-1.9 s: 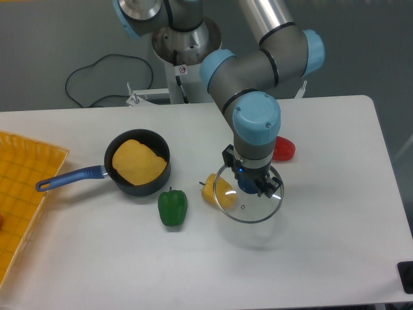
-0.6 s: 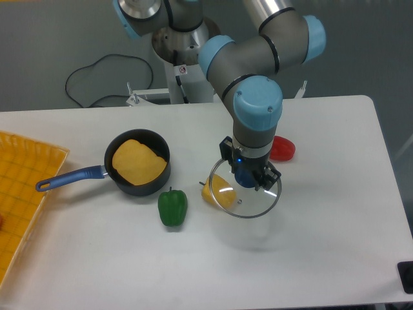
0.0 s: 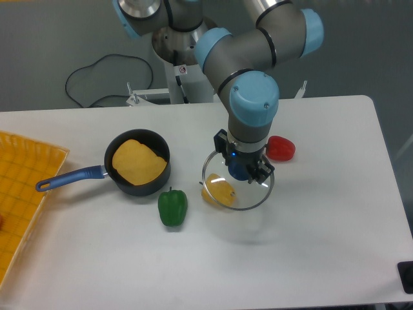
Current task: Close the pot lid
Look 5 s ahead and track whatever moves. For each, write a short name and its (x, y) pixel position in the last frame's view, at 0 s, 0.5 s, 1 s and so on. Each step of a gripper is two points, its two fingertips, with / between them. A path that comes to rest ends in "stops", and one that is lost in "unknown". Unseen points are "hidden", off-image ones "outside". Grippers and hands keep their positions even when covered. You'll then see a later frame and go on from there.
glass lid with blue knob: (238, 178) (219, 174) (196, 172) (178, 166) (163, 160) (152, 155) (144, 153) (137, 151) (135, 150) stops
gripper: (247, 178)/(235, 168) (228, 174)/(216, 165) (205, 172)/(193, 163) (183, 166)/(171, 157) (168, 159)/(157, 150) (155, 155)/(144, 147) (147, 153)/(136, 144) (142, 151)/(131, 143) (138, 151)/(127, 143) stops

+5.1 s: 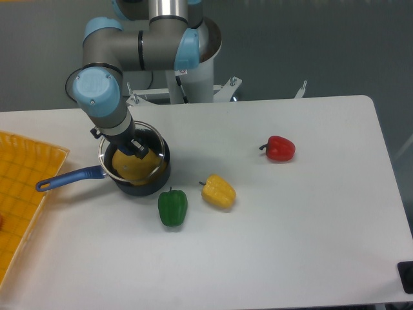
glass lid with blue knob: (132, 151) (132, 152) (132, 153) (132, 156) (133, 156) (135, 157) stops
gripper: (136, 152)/(124, 144) (136, 153)/(124, 144) (136, 154)/(124, 144) (136, 158)/(124, 148) (137, 158)/(125, 148) (140, 158)/(128, 149) (140, 158)/(128, 148) (140, 159)/(127, 149) (141, 159)/(128, 148) (144, 162)/(124, 145) (146, 164)/(121, 144)

